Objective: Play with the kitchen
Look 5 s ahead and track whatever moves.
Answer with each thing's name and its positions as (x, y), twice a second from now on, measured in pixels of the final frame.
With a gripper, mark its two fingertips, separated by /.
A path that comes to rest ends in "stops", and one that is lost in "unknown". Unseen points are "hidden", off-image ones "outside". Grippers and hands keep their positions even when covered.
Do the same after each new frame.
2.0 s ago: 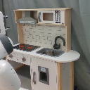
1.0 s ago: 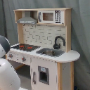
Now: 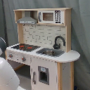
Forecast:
gripper: outside/(0, 44) outside/(1, 45) outside/(3, 52) (3, 52)/(7, 58) (6, 54)/(10, 59) (9, 54)/(14, 59) (13, 57)/(18, 60) (16, 61)/(21, 63) (18, 60)/(23, 62) (18, 59)/(24, 61) (18, 59)/(24, 60)

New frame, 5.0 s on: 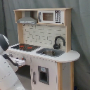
gripper: (18, 59)/(24, 60) (21, 59)/(27, 60) (20, 59)/(27, 61) (23, 60)/(23, 60) (23, 59)/(23, 59) (23, 59)/(23, 59) (23, 59)/(23, 59) (23, 60)/(23, 60) (23, 60)/(23, 60) (23, 60)/(23, 60) (22, 56)/(24, 64)

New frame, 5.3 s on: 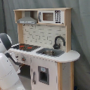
gripper: (18, 57)/(21, 65) (15, 52)/(19, 60) (10, 47)/(15, 54) (3, 43)/(8, 49) outside/(1, 44) outside outside outside outside outside outside

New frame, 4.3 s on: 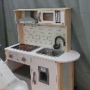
white oven door with window: (2, 76) (2, 76) (2, 76) (2, 76) (2, 76) (2, 76) (2, 76) (2, 76) (2, 76) (3, 77) (6, 78)
gripper: outside outside outside outside outside outside outside outside outside (1, 75)/(1, 75) (5, 75)/(5, 75)

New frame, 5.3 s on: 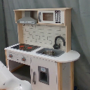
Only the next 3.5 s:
white oven door with window: (9, 78) (17, 76) (19, 75) stops
gripper: (9, 76)/(9, 76) (18, 76)/(18, 76) (23, 74)/(23, 74) (22, 71)/(23, 75) (18, 69)/(18, 77) (13, 68)/(13, 76) (8, 66)/(9, 75) (3, 66)/(5, 74)

